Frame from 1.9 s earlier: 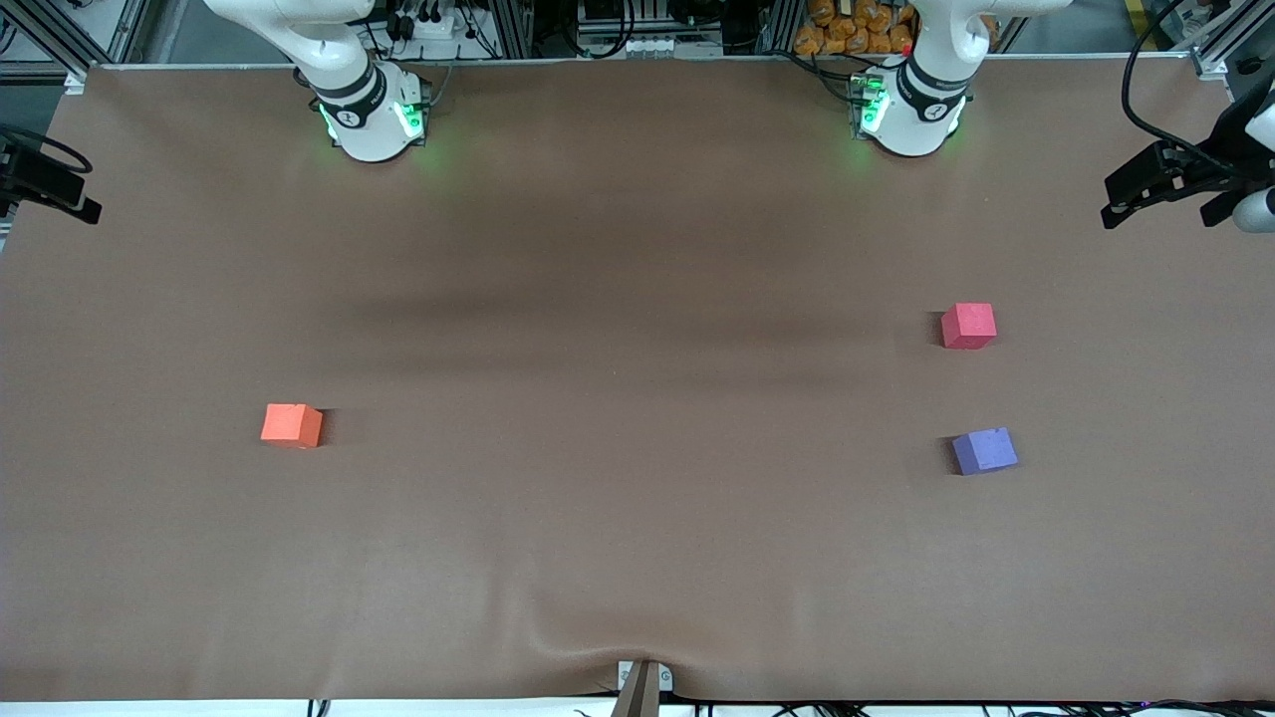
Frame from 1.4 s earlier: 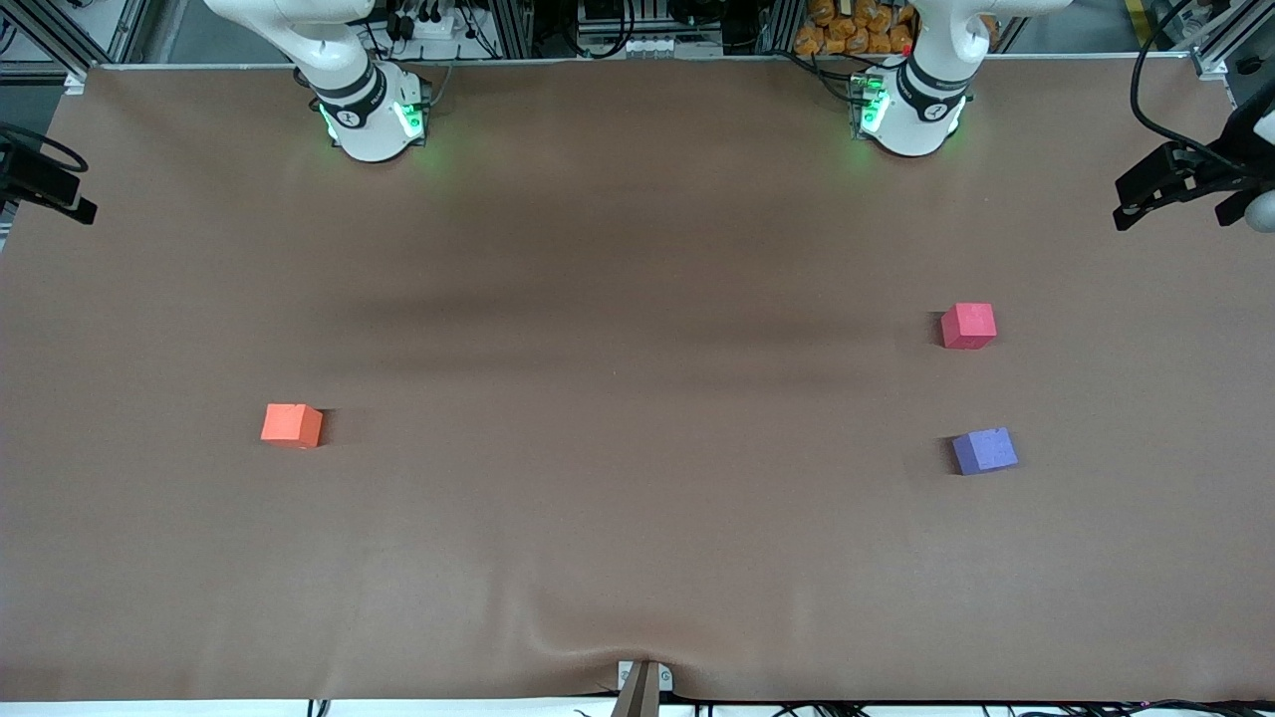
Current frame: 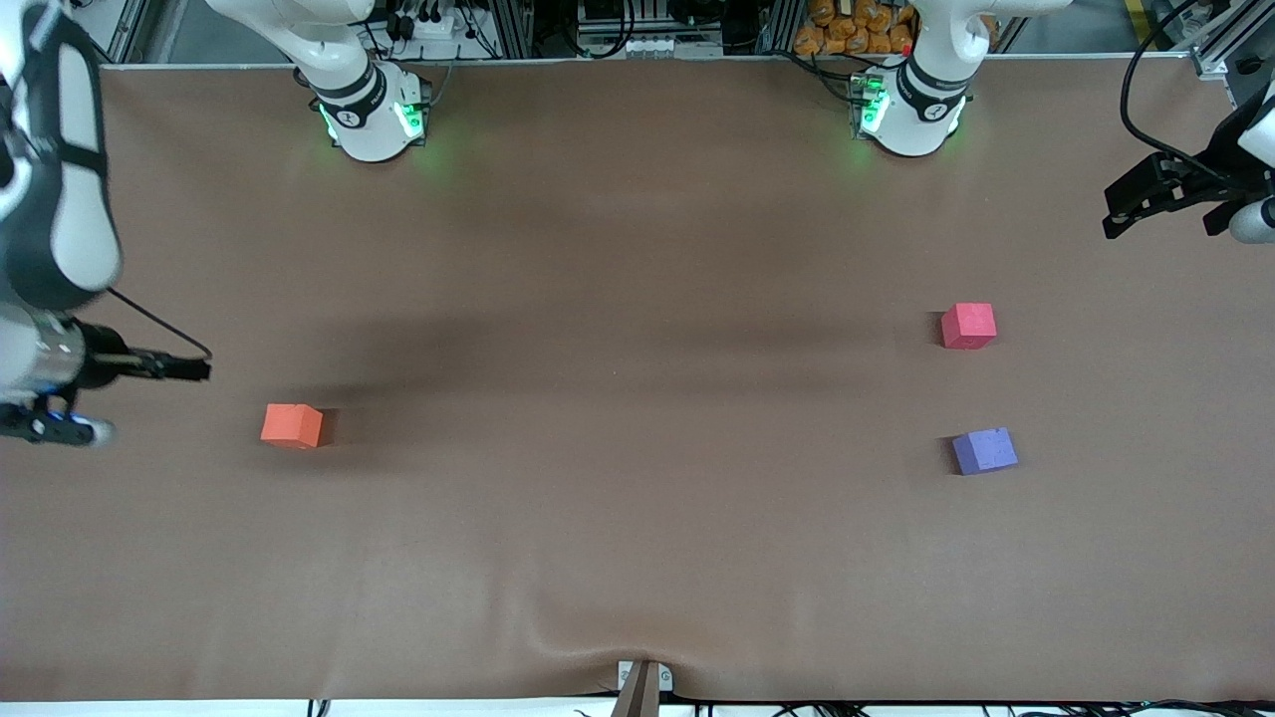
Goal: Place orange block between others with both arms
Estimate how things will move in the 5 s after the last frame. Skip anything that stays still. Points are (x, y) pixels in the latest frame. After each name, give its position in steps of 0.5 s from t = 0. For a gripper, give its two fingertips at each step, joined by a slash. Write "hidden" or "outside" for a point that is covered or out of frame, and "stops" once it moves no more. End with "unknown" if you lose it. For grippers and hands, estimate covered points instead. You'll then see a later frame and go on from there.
orange block: (291, 424) (291, 424) (291, 424) (291, 424) (291, 424) (291, 424) (325, 418) (399, 404) (474, 390) (548, 375) (622, 358)
robot's left gripper: (1110, 232)/(1202, 228) (1108, 232)/(1200, 228) (1105, 233)/(1197, 229) (1102, 236)/(1192, 232) (1100, 238)/(1190, 235) (1097, 241)/(1187, 237) (1090, 249)/(1179, 246) (1085, 257)/(1173, 254) (1067, 291)/(1152, 289) (1042, 316)/(1125, 316) (1009, 332)/(1089, 336)
robot's right gripper: (142, 362)/(204, 371) (194, 414)/(251, 420) (216, 434)/(271, 437) (243, 436)/(293, 440) (266, 421)/(314, 425) (274, 417)/(311, 419) (278, 418)/(310, 420) (343, 407)/(374, 404) (444, 389)/(477, 390) (543, 358)/(575, 365) (610, 340)/(640, 347)

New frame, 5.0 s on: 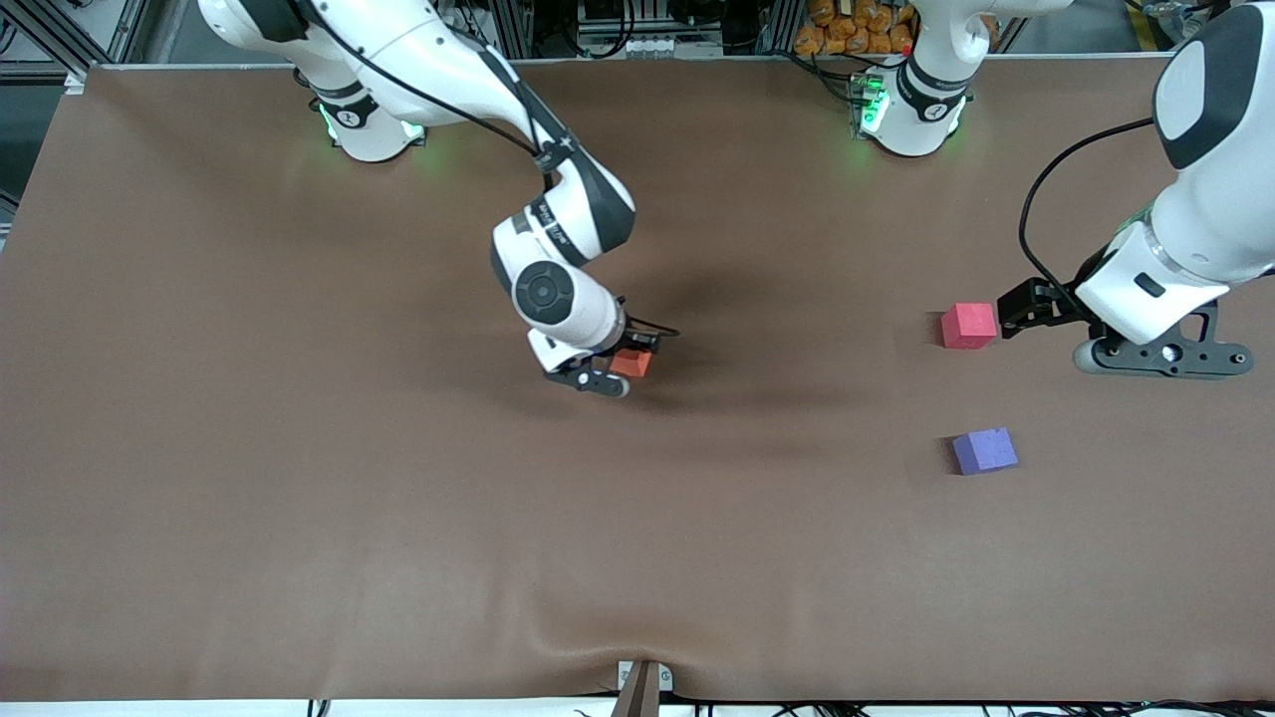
orange block: (630, 356) (655, 351) (635, 368) (635, 368) (635, 368) (635, 368) (635, 368) (635, 368) (635, 368) (635, 368) hidden
robot's left gripper: (1007, 332)/(1088, 336) (982, 336)/(1061, 342) (924, 360)/(995, 367) (869, 378)/(937, 380) (753, 386)/(818, 381) (670, 385)/(732, 387) (611, 370)/(667, 376) (607, 369)/(660, 374) (608, 368)/(657, 370) (614, 368)/(652, 369) (631, 371)/(662, 370)
robot's right gripper: (615, 339)/(645, 346) (643, 334)/(673, 338) (623, 357)/(653, 359) (610, 360)/(661, 363) (584, 346)/(641, 349) (442, 378)/(505, 380) (257, 349)/(329, 350) (119, 306)/(194, 301) (87, 269)/(164, 262) (58, 242)/(140, 237) (39, 253)/(126, 251)

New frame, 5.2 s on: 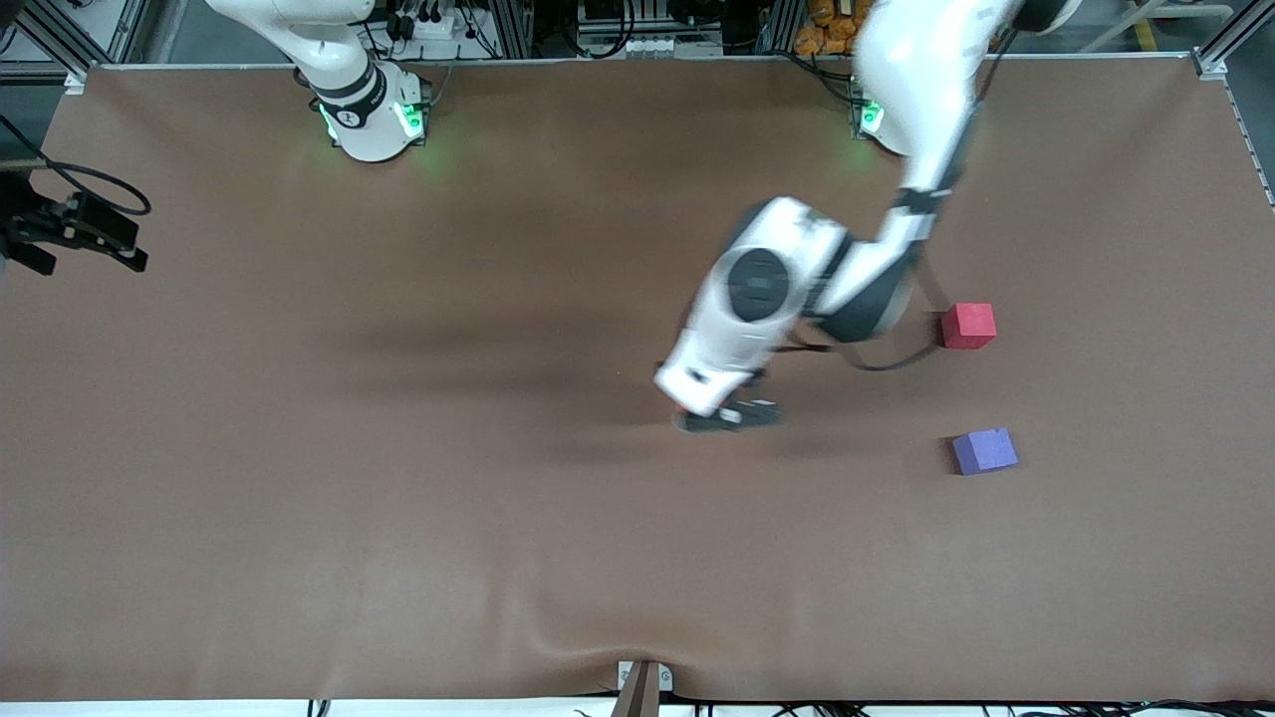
orange block: hidden (885, 402) (962, 388) (980, 383) stops
robot's left gripper: (680, 389)/(713, 386) (879, 408)/(913, 406) (958, 389)/(988, 388) (974, 384)/(1003, 383) (970, 389)/(998, 388) (965, 394)/(994, 393) (961, 394)/(999, 393) (971, 409)/(1025, 409) (990, 401)/(1050, 403) (1037, 361)/(1109, 361) (1088, 318)/(1172, 317)
robot's right gripper: (56, 267)/(141, 264) (59, 265)/(143, 263) (30, 261)/(113, 264) (19, 246)/(100, 252) (15, 245)/(97, 251) (9, 244)/(93, 249) (14, 243)/(97, 248) (19, 232)/(100, 236) stops

